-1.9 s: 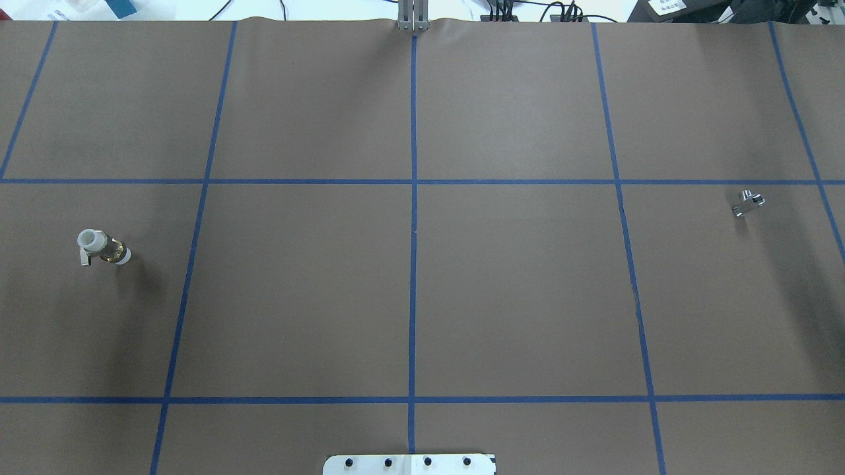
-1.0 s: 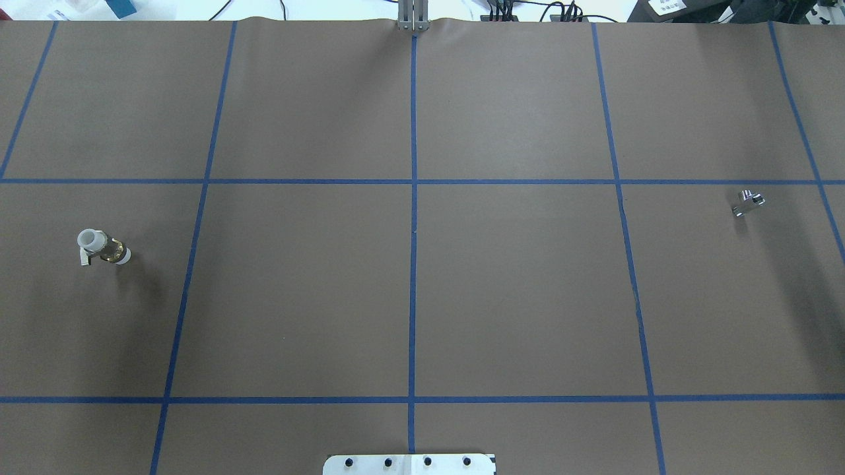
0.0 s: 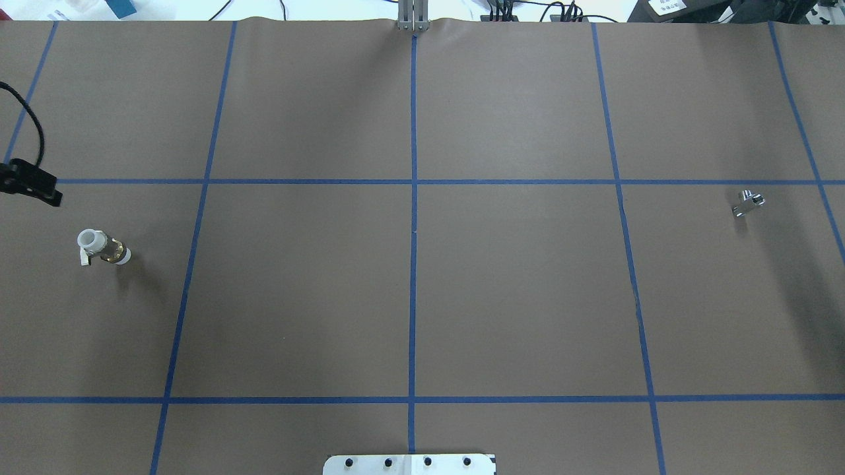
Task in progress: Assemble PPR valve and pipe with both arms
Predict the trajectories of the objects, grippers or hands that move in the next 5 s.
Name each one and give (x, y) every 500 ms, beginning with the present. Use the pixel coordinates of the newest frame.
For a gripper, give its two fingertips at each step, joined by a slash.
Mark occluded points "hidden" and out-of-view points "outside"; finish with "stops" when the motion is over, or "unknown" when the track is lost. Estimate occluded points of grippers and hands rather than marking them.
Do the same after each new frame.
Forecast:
white and brass PPR valve: (104, 247) (104, 247) (104, 247) (104, 247) (104, 247) (104, 247) (108, 244) (159, 209) (258, 182) (363, 176) (412, 184)
robot's left gripper: outside/(51, 199) (49, 235)/(107, 238) (60, 236)/(114, 239) (66, 237)/(116, 240) (76, 246)/(121, 249) (82, 248)/(119, 251) (91, 247)/(116, 249) (132, 215)/(159, 217) (237, 171)/(264, 170) (370, 181)/(397, 179) (402, 188)/(426, 186)

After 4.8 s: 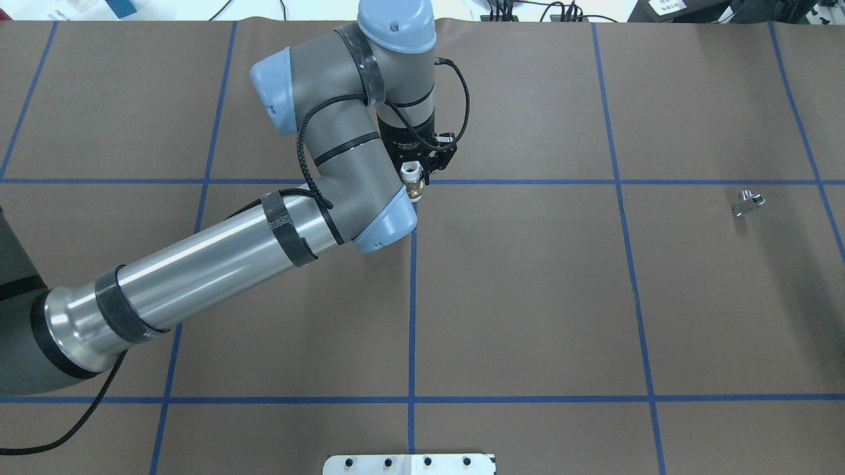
white and brass PPR valve: (411, 179) (414, 192) (417, 205) (415, 209) stops
robot's left gripper: (397, 184)/(422, 181) (405, 199)/(428, 197) (404, 207)/(428, 206) (402, 211)/(425, 209) (403, 213)/(426, 212) (399, 214)/(427, 212) (388, 208)/(438, 205) (319, 180)/(371, 173) (220, 160)/(272, 160) (207, 160)/(259, 161) (207, 161)/(259, 161)
robot's right gripper: outside outside outside outside outside outside outside outside (819, 178)/outside (765, 196)/(812, 193) (736, 201)/(782, 196)

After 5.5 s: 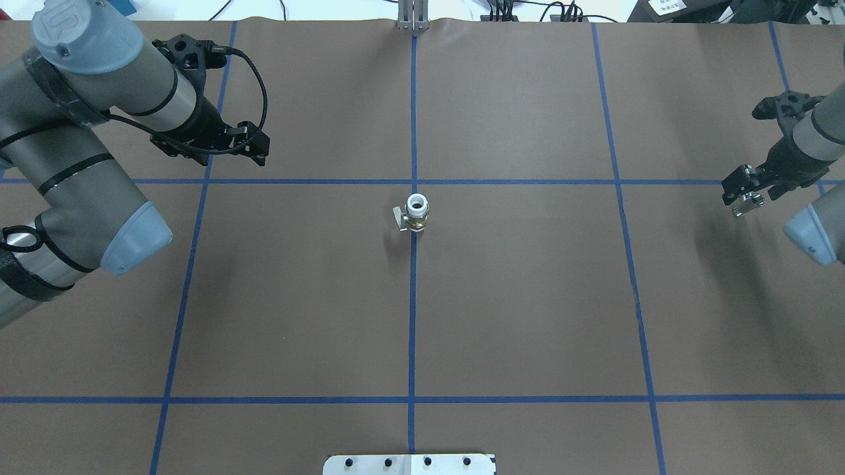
small chrome pipe fitting: (749, 202) (749, 202) (749, 202) (742, 185) (731, 153) (719, 120) (647, 98) (566, 91) hidden hidden hidden
robot's left gripper: (208, 160)/(260, 161) (211, 159)/(263, 160) (211, 159)/(263, 159) (211, 159)/(263, 159) (211, 158)/(263, 158) (208, 156)/(260, 156) (199, 158)/(251, 159) (181, 162)/(232, 165) stops
robot's right gripper: (722, 202)/(766, 197) (729, 207)/(763, 203) (734, 208)/(755, 206) (735, 209)/(754, 207) (734, 205)/(748, 203) (727, 145)/(742, 145) (653, 89)/(670, 89) (482, 98)/(499, 101) (396, 154)/(412, 158) (395, 178)/(411, 182) (404, 182)/(419, 186)

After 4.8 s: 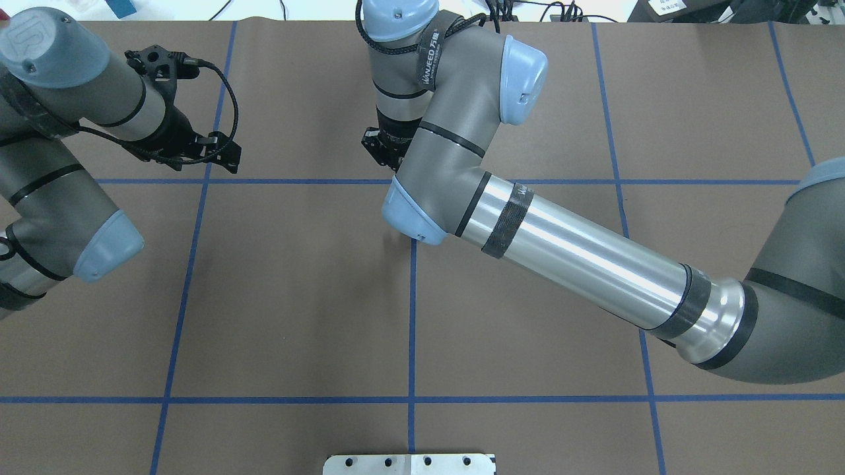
robot's right gripper: (401, 180)/(416, 184) (407, 185)/(422, 188) (410, 189)/(425, 193) (409, 192)/(425, 196) stops

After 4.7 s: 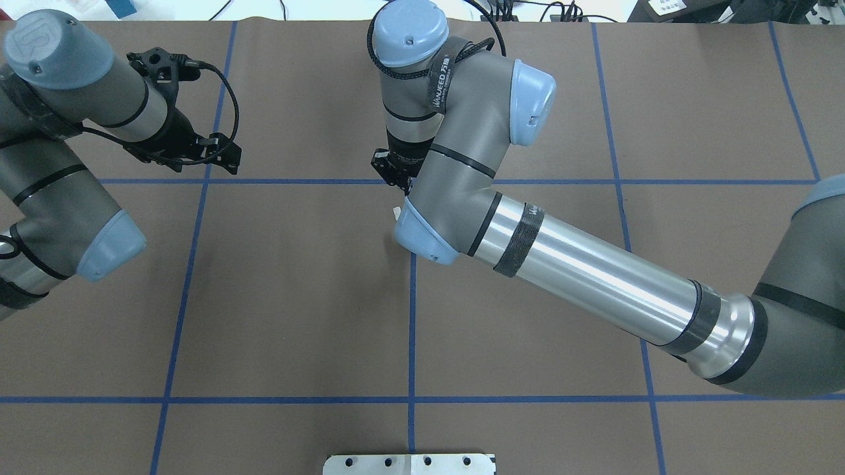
robot's left gripper: (182, 166)/(233, 169) (182, 166)/(233, 169) (182, 166)/(233, 169) (169, 161)/(220, 166) (52, 131)/(103, 148) outside outside outside outside stops
robot's right gripper: (409, 199)/(424, 202) (406, 198)/(428, 202) (392, 191)/(440, 202) (416, 162)/(471, 171) (627, 134)/(686, 125) outside outside outside outside stops

